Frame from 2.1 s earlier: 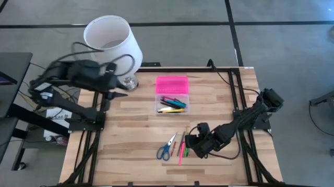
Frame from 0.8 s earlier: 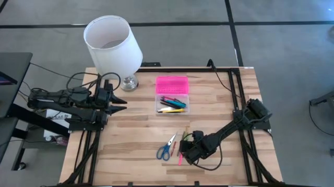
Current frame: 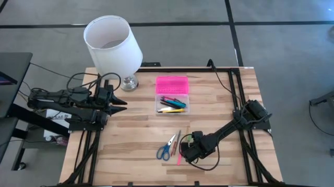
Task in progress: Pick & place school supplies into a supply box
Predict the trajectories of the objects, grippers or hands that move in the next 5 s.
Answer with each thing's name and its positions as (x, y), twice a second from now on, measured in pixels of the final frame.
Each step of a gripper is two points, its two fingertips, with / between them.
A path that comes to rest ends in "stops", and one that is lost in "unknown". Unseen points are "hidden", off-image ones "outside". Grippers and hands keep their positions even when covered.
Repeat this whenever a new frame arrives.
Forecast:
robot's left gripper: (128, 104)/(128, 107) (132, 106)/(132, 110) (133, 105)/(133, 109) (134, 102)/(134, 106) (133, 99)/(134, 103) (138, 102)/(139, 106) (142, 104)/(143, 108) (143, 105)/(143, 109) (149, 119)/(149, 123) (157, 134)/(157, 137) (161, 143)/(161, 147)
robot's right gripper: (196, 150)/(198, 150) (198, 150)/(199, 150) (199, 150)/(199, 150) (201, 145)/(201, 145) (185, 121)/(185, 121) (178, 101)/(178, 100) (180, 100)/(180, 100) (179, 102)/(180, 100) (179, 106)/(180, 102) (193, 105)/(194, 101) (206, 106)/(208, 102)

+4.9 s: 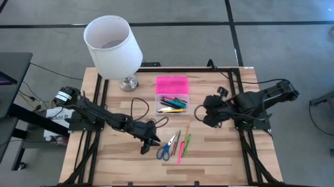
blue-handled scissors: (166, 148) (166, 148) (166, 148) (166, 148) (166, 148) (166, 148) (166, 148) (166, 147) (161, 147) (156, 146) (153, 142)
robot's left gripper: (161, 142)/(160, 145) (163, 150)/(162, 154) (160, 150)/(159, 154) (162, 151)/(161, 155) (161, 151)/(160, 155) (162, 149)/(161, 153) (167, 149)/(166, 152) (170, 145)/(170, 148) (167, 150)/(166, 153) (160, 153)/(159, 156) (156, 142)/(155, 145)
robot's right gripper: (204, 106)/(206, 102) (215, 105)/(217, 101) stops

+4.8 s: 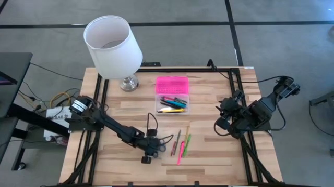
blue-handled scissors: (153, 146) (152, 136) (151, 135) (152, 136) (153, 136) (152, 136) (152, 134) (152, 132) (151, 132) stops
robot's left gripper: (156, 147)/(155, 150) (158, 141)/(157, 144) (155, 139)/(154, 142) (155, 137)/(154, 140) (160, 135)/(157, 141) (161, 130)/(159, 140) (161, 126)/(160, 135) (159, 124)/(158, 133) (156, 126)/(156, 135) (156, 129)/(155, 135) (156, 130)/(156, 134)

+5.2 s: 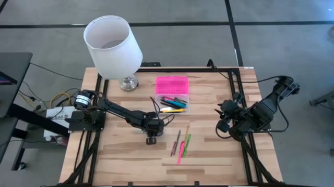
blue-handled scissors: (149, 131) (155, 129) (166, 115) (172, 102) (173, 101) (173, 104) stops
robot's left gripper: (156, 131)/(156, 133) (160, 130)/(160, 133) (172, 114)/(172, 117) (178, 94)/(179, 97) (178, 96)/(179, 99) (178, 97)/(180, 102) (174, 103)/(174, 110) (144, 111)/(143, 118) (136, 110)/(136, 116) (134, 113)/(134, 119) (136, 115)/(136, 122)
robot's right gripper: (215, 110)/(218, 105) (215, 110)/(217, 105) (215, 110)/(217, 106) (214, 110)/(217, 106) (214, 108)/(216, 104) (214, 107)/(216, 103) (205, 118)/(208, 114) (191, 132)/(195, 130) (185, 143)/(189, 143) (185, 148)/(189, 148) (186, 144)/(190, 145)

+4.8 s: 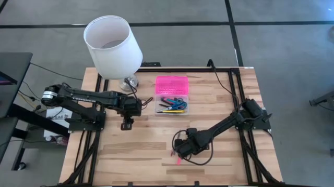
light green pen: hidden hidden hidden (190, 146) (190, 146) (190, 144) (182, 128) (173, 111) (171, 109) stops
robot's left gripper: (134, 115)/(134, 122) (137, 113)/(137, 119) (139, 110)/(139, 116) (140, 109)/(141, 115) (141, 109)/(142, 115) (141, 109)/(142, 115) (141, 108)/(142, 114) (140, 106)/(143, 112) stops
robot's right gripper: (187, 146)/(191, 146) (185, 147)/(189, 146) (189, 147)/(193, 147) (192, 147)/(194, 147) (193, 147)/(194, 146) (199, 142)/(199, 142) (194, 122)/(194, 122) (181, 106)/(181, 105) (176, 101)/(177, 100) stops

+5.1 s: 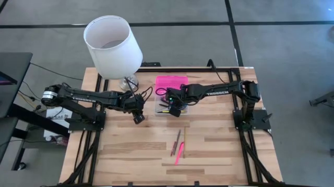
grey pen: (177, 142) (177, 142) (177, 142) (177, 142) (177, 142) (177, 142) (168, 141) (165, 141) stops
red crayon: (173, 149) (173, 149) (173, 149) (173, 149) (173, 149) (173, 149) (167, 149) (156, 149) (144, 150) (135, 150) (129, 151)
robot's left gripper: (140, 106)/(143, 111) (140, 106)/(143, 112) (156, 110)/(156, 117) (168, 119)/(166, 125) (176, 127)/(173, 133) (181, 134)/(177, 140) (181, 134)/(178, 140) (171, 131)/(169, 136) (167, 134)/(163, 139) (142, 137)/(137, 141) (135, 143)/(130, 147)
robot's right gripper: (175, 103)/(175, 101) (174, 103)/(176, 100) (186, 104)/(189, 101) (203, 115)/(206, 112) (208, 125)/(212, 123) (210, 134)/(214, 132) (210, 137)/(214, 135) (210, 136)/(214, 135) (211, 134)/(215, 133) (211, 136)/(215, 134) (213, 137)/(217, 135)

